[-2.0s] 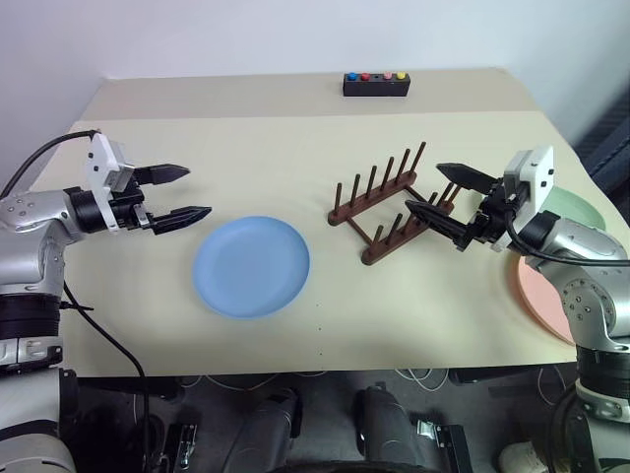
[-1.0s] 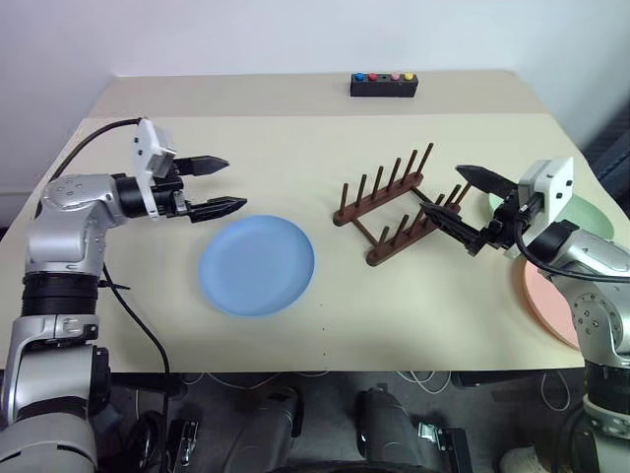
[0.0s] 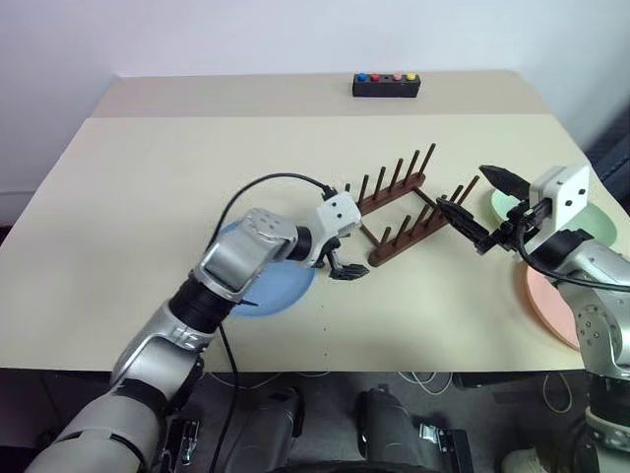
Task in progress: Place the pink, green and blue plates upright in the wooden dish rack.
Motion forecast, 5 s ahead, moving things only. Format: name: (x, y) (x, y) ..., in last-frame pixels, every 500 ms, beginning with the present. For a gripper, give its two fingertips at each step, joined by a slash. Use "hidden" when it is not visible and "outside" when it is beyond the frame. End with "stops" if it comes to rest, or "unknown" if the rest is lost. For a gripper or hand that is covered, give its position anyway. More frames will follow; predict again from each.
wooden dish rack: (398, 208) (398, 208) (399, 207) (388, 190) (396, 202) (399, 219) stops
left gripper: (356, 227)/(369, 271) (374, 236)/(386, 272) (377, 256)/(383, 264) (355, 234)/(359, 242) (348, 237)/(352, 247) (341, 247)/(344, 260) (341, 244)/(344, 260) (340, 229)/(342, 246) (333, 210)/(335, 219) (346, 220)/(348, 224) (351, 237)/(353, 241)
right gripper: (478, 167)/(436, 199) (485, 166)/(441, 198) (485, 166)/(442, 199) (516, 146)/(467, 174) (528, 138)/(477, 166) (535, 136)/(483, 164) (537, 136)/(483, 164) (518, 154)/(476, 178) (490, 181)/(466, 199) (467, 210)/(461, 216) (457, 228)/(451, 233)

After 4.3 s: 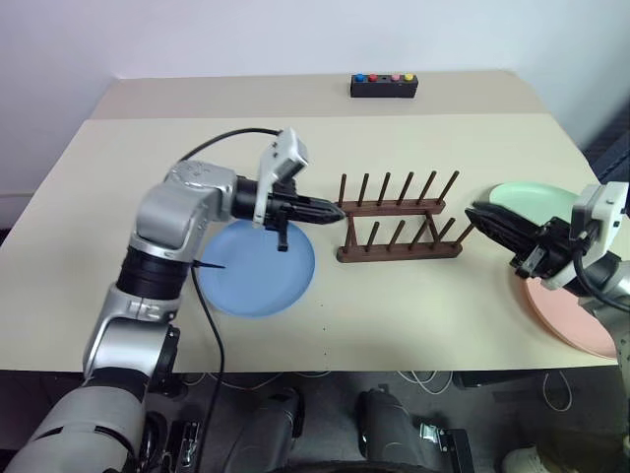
wooden dish rack: (402, 221) (401, 220) (400, 219) (399, 214) (396, 200) (393, 192) stops
left gripper: (344, 213)/(345, 217) (349, 230)/(351, 234) (354, 247)/(357, 251) (357, 256)/(360, 259) (351, 237)/(353, 240) (348, 227)/(351, 231) (351, 227)/(354, 231) (352, 227)/(355, 231) stops
right gripper: (471, 203)/(465, 210) (461, 221)/(455, 226) (450, 238)/(446, 242) (441, 249)/(437, 252) (441, 235)/(437, 237) (442, 221)/(439, 224) (441, 211)/(437, 214) (445, 212)/(441, 215) (449, 217)/(445, 220) (443, 222)/(439, 224) (442, 219)/(438, 222)

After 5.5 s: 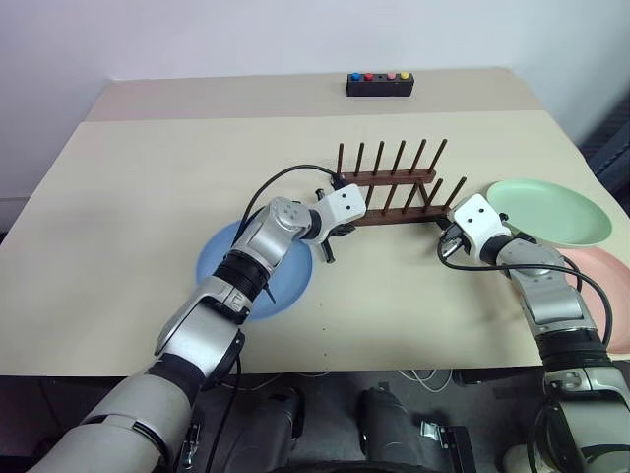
pink plate: (582, 302) (582, 302) (582, 302) (582, 302) (582, 302) (581, 301) (580, 300) (569, 304) (523, 297) (531, 197) (530, 92)
green plate: (551, 215) (551, 215) (551, 215) (551, 215) (551, 215) (551, 215) (551, 216) (543, 218) (531, 219) stops
left gripper: (353, 225)/(356, 229) (354, 223)/(357, 227) (338, 231)/(341, 235) (292, 186)/(301, 220) (300, 199)/(304, 242) (307, 208)/(308, 256) (309, 209)/(310, 258) (309, 209)/(310, 258) (308, 208)/(310, 256) (308, 185)/(316, 231) (306, 177)/(317, 221)
right gripper: (439, 216)/(435, 219) (439, 216)/(435, 219) (451, 211)/(447, 215) (525, 216)/(487, 242) (552, 268)/(513, 290) (558, 306)/(530, 320) (544, 313)/(535, 319) (543, 312)/(536, 319) (522, 298)/(512, 306) (554, 200)/(546, 205) (570, 71)/(564, 75)

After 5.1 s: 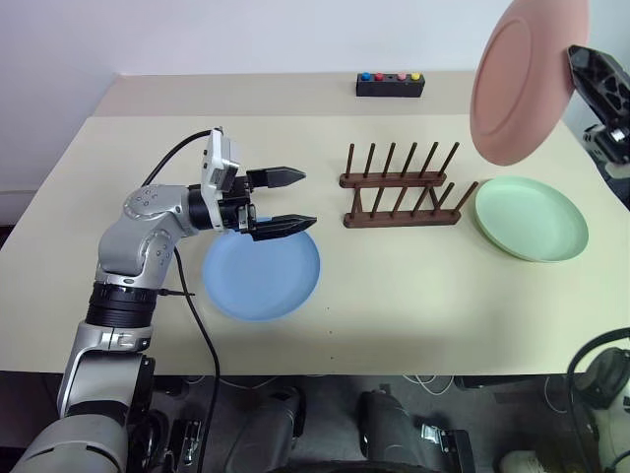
pink plate: (530, 71) (496, 99) (479, 116) (468, 138) (461, 148) stops
green plate: (531, 219) (527, 217) (523, 215) (523, 215) (523, 215) (523, 215) (523, 215) (523, 215) (536, 211) (595, 129) (582, 43)
left gripper: (306, 175)/(317, 219) (301, 174)/(314, 219) (292, 149)/(309, 194) (290, 144)/(307, 186) (290, 144)/(307, 186) (293, 146)/(310, 189) (311, 171)/(327, 214) (326, 177)/(342, 222) (325, 173)/(342, 217) (320, 171)/(338, 212) (305, 171)/(320, 210)
right gripper: (573, 45)/(568, 49) (533, 74)/(528, 77) (513, 92)/(508, 95) (500, 112)/(496, 114) (489, 123)/(482, 124) (531, 94)/(522, 94) (527, 191)/(496, 212) (509, 227)/(483, 246) (509, 229)/(498, 235) (569, 135)/(563, 138) (605, 5)/(599, 10)

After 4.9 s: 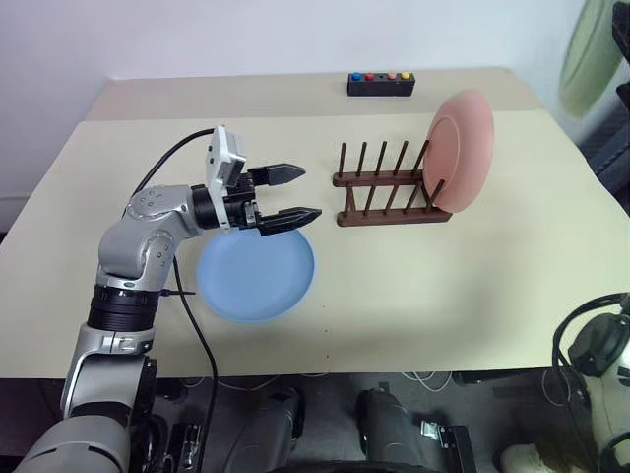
green plate: (598, 41) (517, 50) (439, 72) (430, 102) (421, 132) (411, 151) (419, 147) (412, 150) stops
left gripper: (306, 171)/(322, 211) (299, 168)/(315, 209) (293, 166)/(309, 207) (291, 167)/(308, 208) (289, 168)/(306, 209) (289, 168)/(306, 209) (291, 172)/(308, 213) (293, 172)/(310, 212) (293, 171)/(310, 212) (280, 170)/(299, 208) (219, 190)/(245, 216)
right gripper: (620, 3)/(614, 8) (545, 12)/(539, 16) (469, 38)/(463, 41) (453, 74)/(448, 77) (438, 110)/(433, 112) (429, 109)/(423, 110) (444, 102)/(425, 104) (440, 112)/(412, 124) (454, 104)/(420, 119) (461, 105)/(432, 136) (443, 148)/(426, 201)

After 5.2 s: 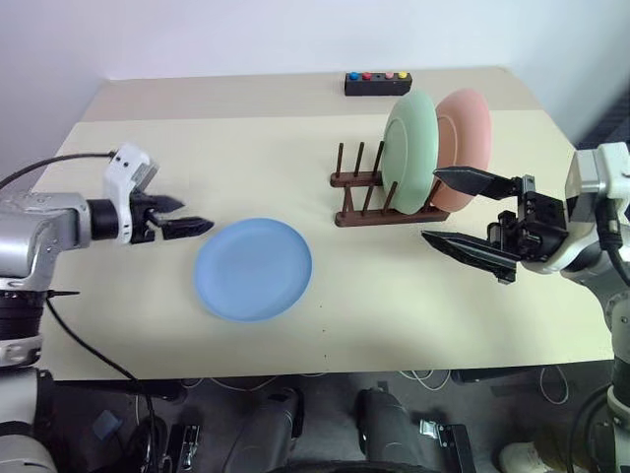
blue plate: (255, 267) (255, 267) (255, 267) (260, 264) (278, 197) (295, 120) (321, 89) (334, 89) (345, 92) (351, 88) (378, 57)
left gripper: (185, 205)/(215, 224) (207, 251)/(218, 253) (209, 265)/(218, 265) (214, 258)/(219, 258) (227, 203)/(231, 203) (240, 152)/(244, 149) (264, 135)/(268, 131) (276, 137)/(280, 133) (282, 137)/(286, 133) (272, 122)/(289, 118) (209, 155)/(233, 167)
right gripper: (432, 172)/(421, 233) (418, 179)/(408, 239) (420, 183)/(406, 239) (420, 185)/(405, 242) (391, 186)/(377, 250) (358, 156)/(351, 218) (337, 157)/(342, 199) (329, 155)/(334, 185) (336, 175)/(341, 180) (339, 172)/(344, 177) (348, 146)/(353, 152)

